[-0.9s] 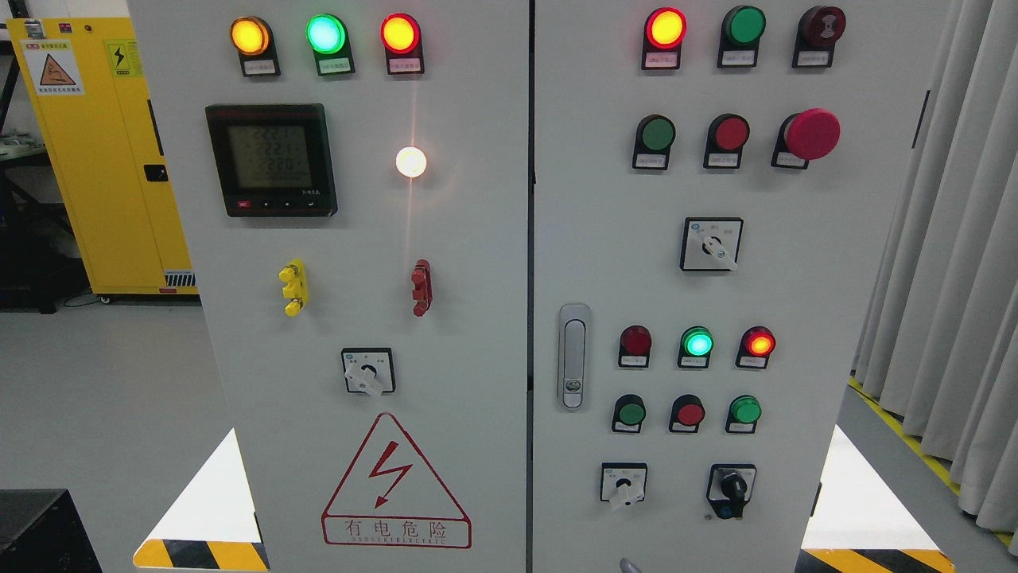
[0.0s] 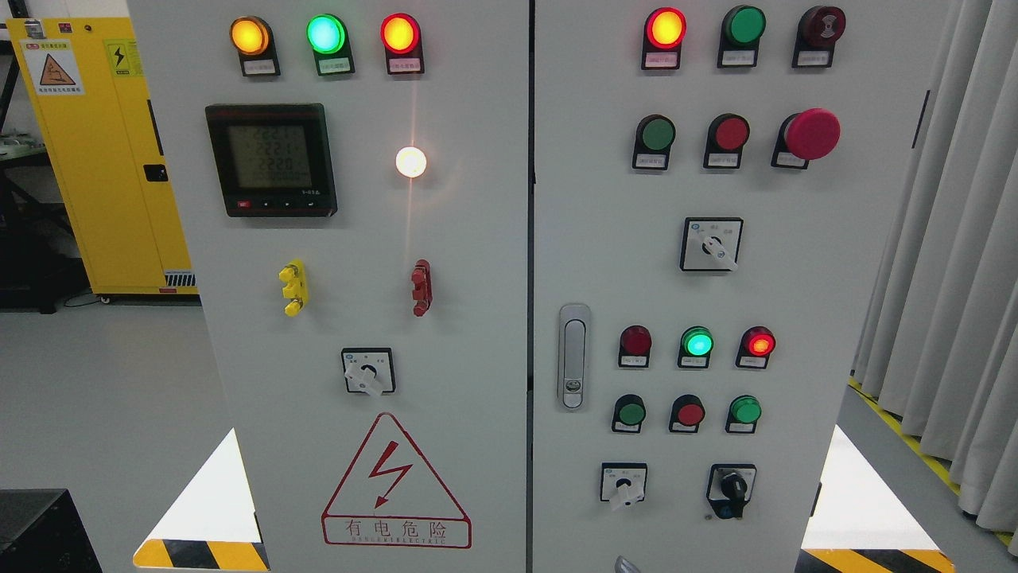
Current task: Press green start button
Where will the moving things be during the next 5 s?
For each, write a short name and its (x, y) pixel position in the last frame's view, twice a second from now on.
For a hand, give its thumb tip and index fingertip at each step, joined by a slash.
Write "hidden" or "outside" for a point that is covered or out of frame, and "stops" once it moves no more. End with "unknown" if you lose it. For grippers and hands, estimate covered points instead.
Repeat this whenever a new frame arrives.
robot hand: (627, 571)/(620, 560) (625, 571)/(619, 556) (626, 571)/(622, 508) (626, 548)/(626, 465) (625, 523)/(628, 441) (626, 512)/(627, 431) (626, 500)/(627, 420) (625, 496)/(627, 415) (625, 493)/(627, 415) (625, 499)/(632, 422) (624, 512)/(641, 433)

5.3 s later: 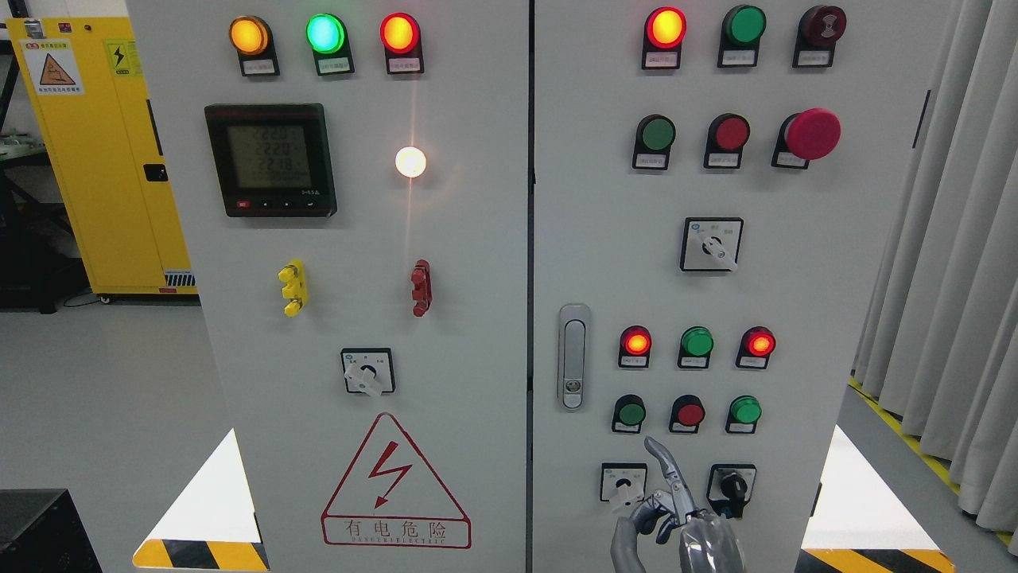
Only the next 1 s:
robot hand: (624, 520)/(647, 441) (634, 543)/(671, 461) (617, 563)/(663, 469)

